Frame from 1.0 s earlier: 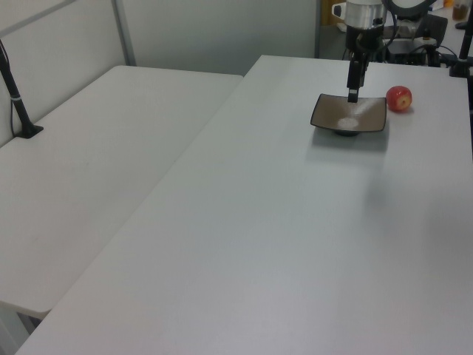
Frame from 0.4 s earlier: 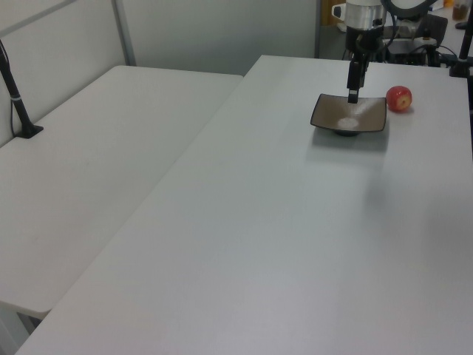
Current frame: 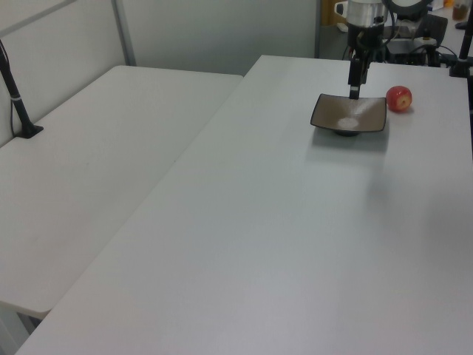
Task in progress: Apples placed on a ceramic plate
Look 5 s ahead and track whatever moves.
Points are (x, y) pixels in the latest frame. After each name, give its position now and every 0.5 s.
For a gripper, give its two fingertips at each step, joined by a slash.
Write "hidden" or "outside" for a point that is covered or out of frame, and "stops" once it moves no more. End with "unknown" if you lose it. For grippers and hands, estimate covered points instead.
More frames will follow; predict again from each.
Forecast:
red apple: (399, 98) (399, 98) (399, 98) (399, 98) (399, 98) (399, 98) (400, 98) (396, 85) (378, 71) (364, 82) (353, 116)
gripper: (361, 85)/(354, 99) (377, 63)/(363, 75) (398, 54)/(377, 62) (414, 60)/(389, 65) (412, 80)/(387, 85) (413, 87)/(388, 93) (411, 95)/(390, 100) (407, 87)/(388, 91) (391, 66)/(372, 67) (368, 81)/(349, 81) (374, 89)/(349, 91)

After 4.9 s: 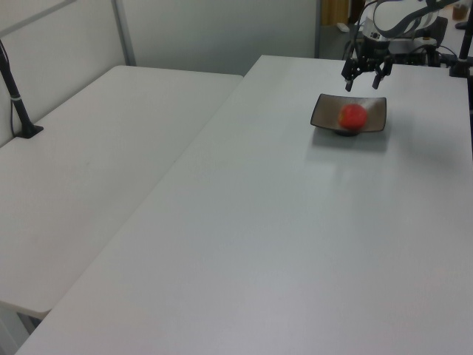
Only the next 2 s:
gripper: (374, 89)/(349, 91) (374, 85)/(349, 88) (379, 69)/(360, 77) (363, 82)/(352, 94) (363, 83)/(355, 96)

